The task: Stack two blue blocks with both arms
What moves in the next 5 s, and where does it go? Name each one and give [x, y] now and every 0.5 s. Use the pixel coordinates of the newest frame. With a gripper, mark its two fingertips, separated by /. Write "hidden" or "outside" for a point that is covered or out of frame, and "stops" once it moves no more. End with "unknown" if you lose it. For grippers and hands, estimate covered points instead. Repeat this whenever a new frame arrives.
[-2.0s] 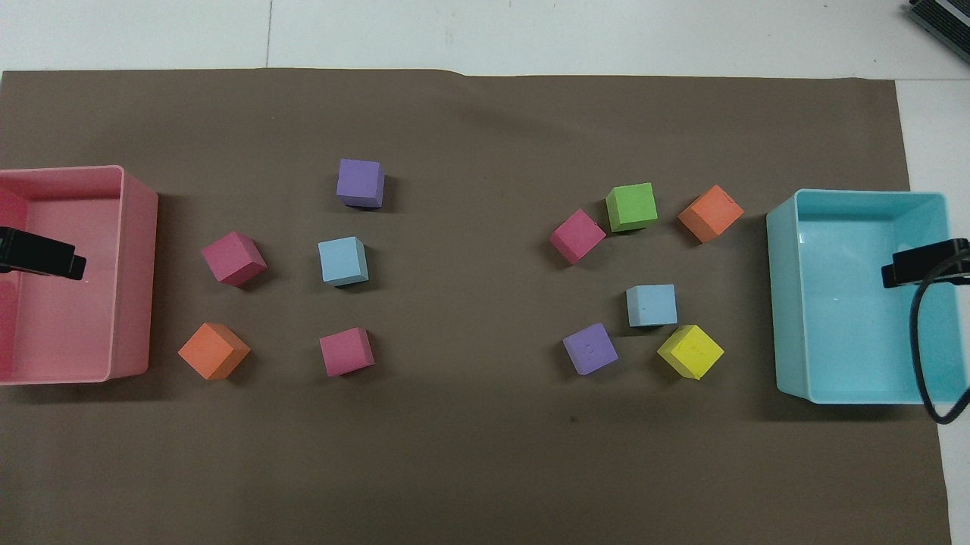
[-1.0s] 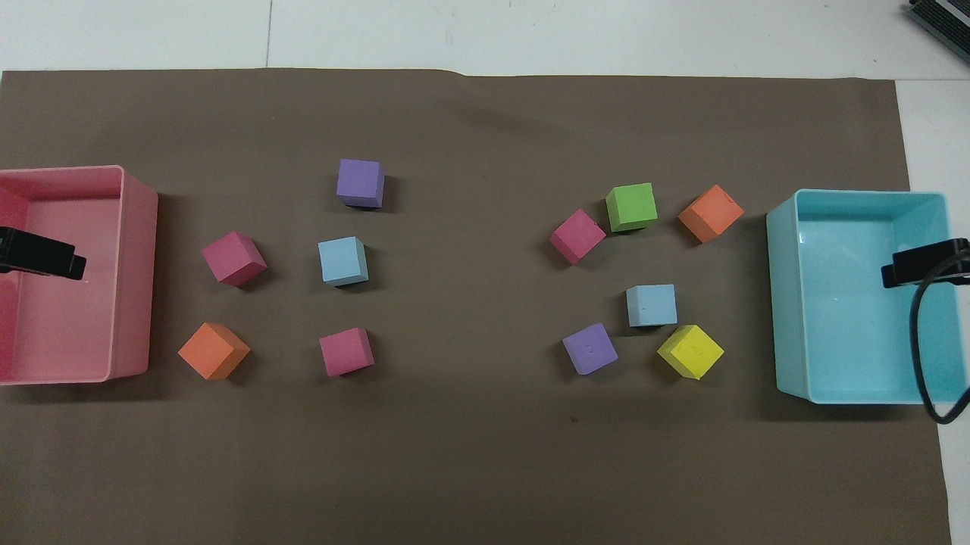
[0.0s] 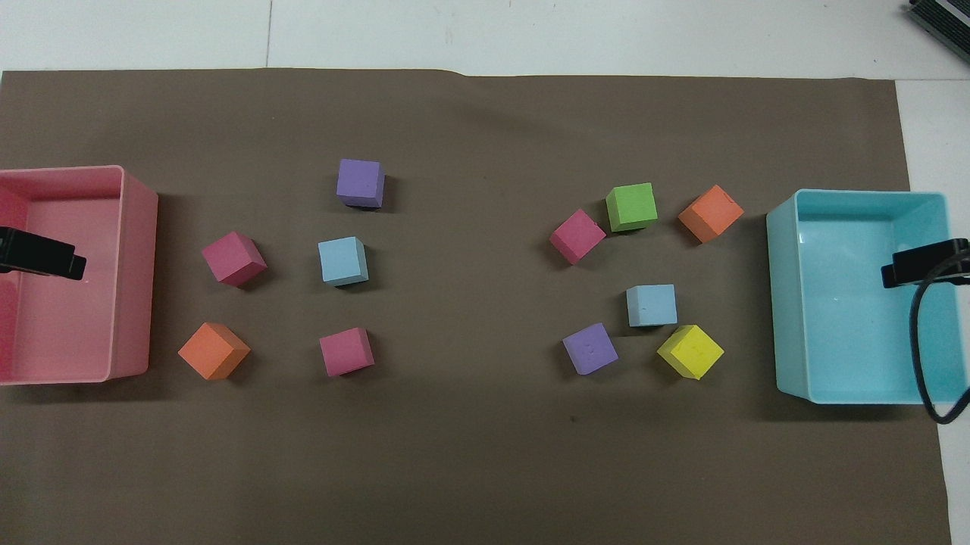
robot's right gripper: outside/[889, 276] outside/[889, 276] outside/[889, 276] outside/[889, 276] outside/[889, 276] outside/[888, 277] [907, 275]/[825, 283] [779, 280]/[708, 286] [712, 300]/[653, 301] [692, 301]/[638, 300] [679, 304]/[626, 302]

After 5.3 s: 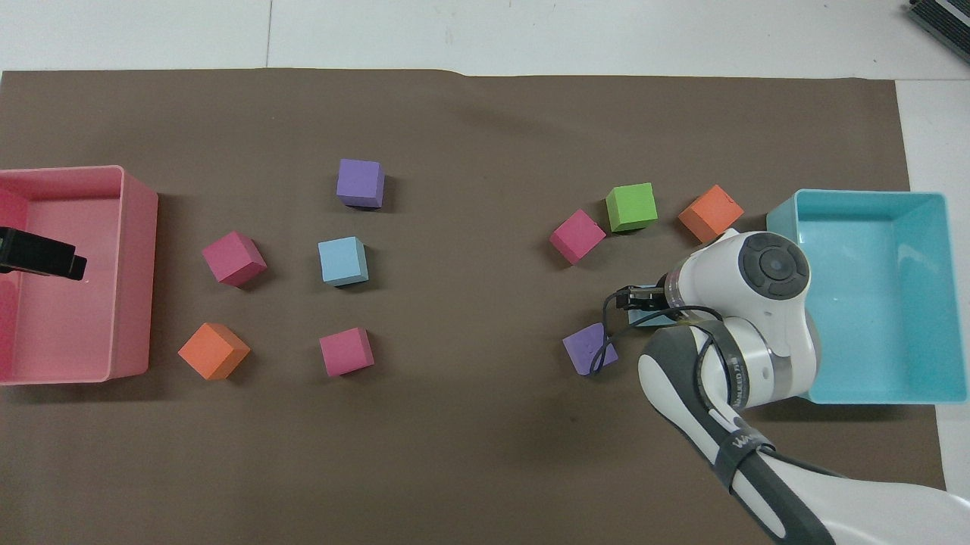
light blue block: [652, 306] [653, 301] [643, 289] [585, 282] [514, 282] [474, 288] stops
robot's right gripper: [674, 304]/[627, 302] [666, 302]/[633, 301] [673, 285]/[638, 284] [608, 270]/[572, 274] [523, 277]/[488, 279] [496, 287]/[462, 289] [490, 286]/[457, 287] [488, 289]/[455, 291] [490, 290]/[452, 292] [497, 280]/[442, 283] [548, 254]/[489, 253]

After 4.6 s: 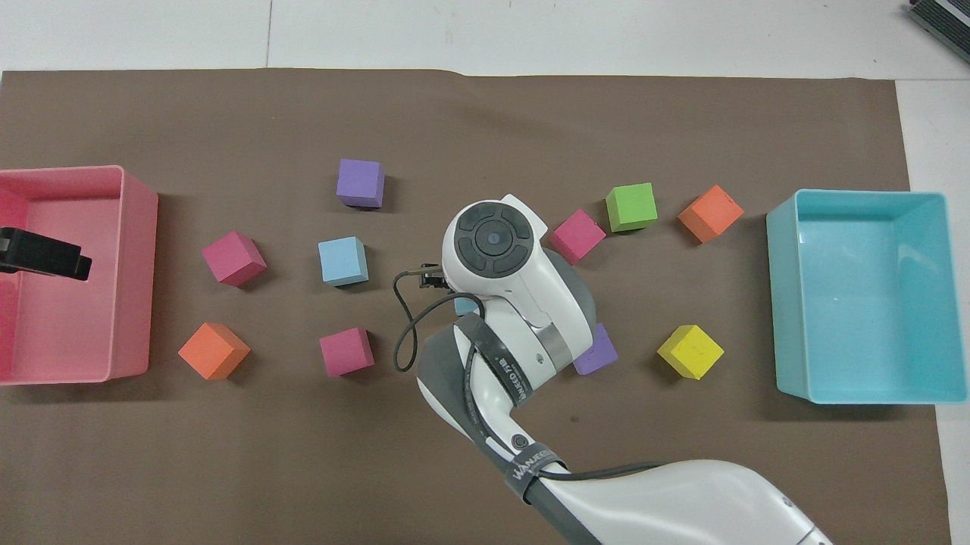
robot's left gripper: [74, 265]/outside [96, 257]/[5, 247] [179, 250]/[97, 242] [228, 247]/[153, 244] [295, 249]/[228, 250] [346, 249]/[286, 252] [354, 242]/[297, 249] [360, 247]/[306, 255] [363, 252]/[310, 259] [362, 253]/[316, 259] [352, 253]/[322, 256]
robot's right gripper: [502, 276]/[445, 278] [564, 249]/[505, 247] [550, 260]/[518, 257] [526, 282]/[526, 282] [527, 290]/[526, 290] stops

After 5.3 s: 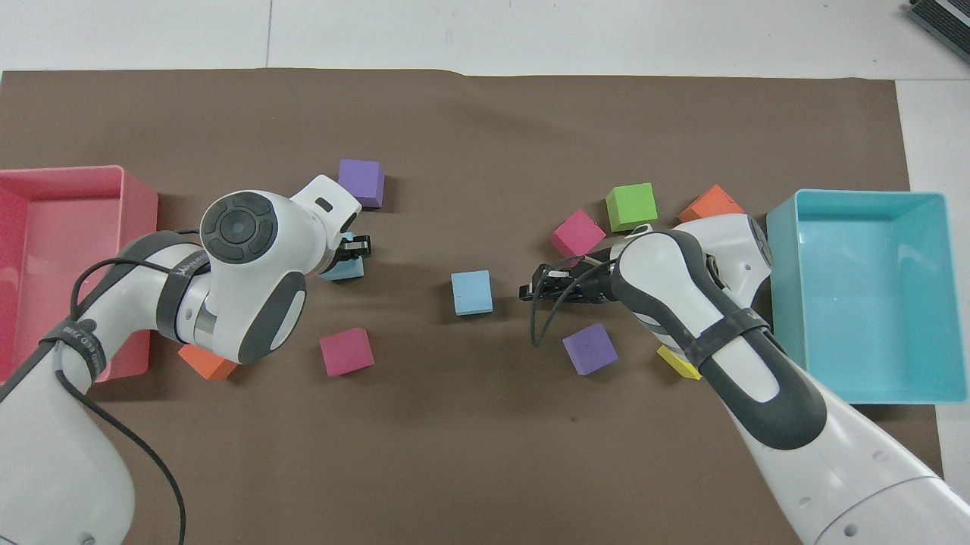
light blue block: [339, 256] [381, 263] [429, 272] [450, 273] [466, 283] [470, 286] hidden hidden hidden hidden hidden
robot's left gripper: [350, 249]/[319, 252] [393, 255]/[361, 260] [440, 264]/[406, 269] [462, 264]/[429, 268] [473, 273]/[440, 275] [483, 279]/[450, 281] stops

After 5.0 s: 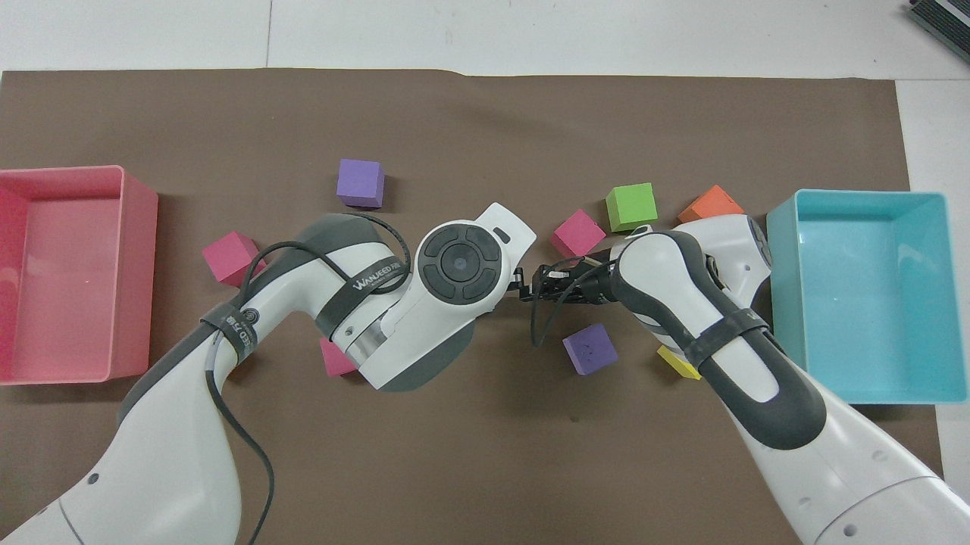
robot's left gripper: [485, 281]/[452, 284] [484, 281]/[452, 284] [496, 280]/[439, 285] [497, 275]/[439, 281] [434, 264]/[368, 268] [290, 247]/[217, 240] [141, 250]/[58, 239] [77, 260]/outside [97, 259]/[8, 251] [94, 258]/[4, 251] [92, 254]/outside
robot's right gripper: [522, 294]/[522, 294] [522, 294]/[522, 294] [522, 294]/[522, 294] [523, 294]/[522, 294] [526, 285]/[526, 285] [565, 274]/[563, 274] [657, 267]/[622, 267] [745, 251]/[685, 258] [831, 236]/[761, 240] [875, 249]/[795, 247] [945, 264]/[856, 258]

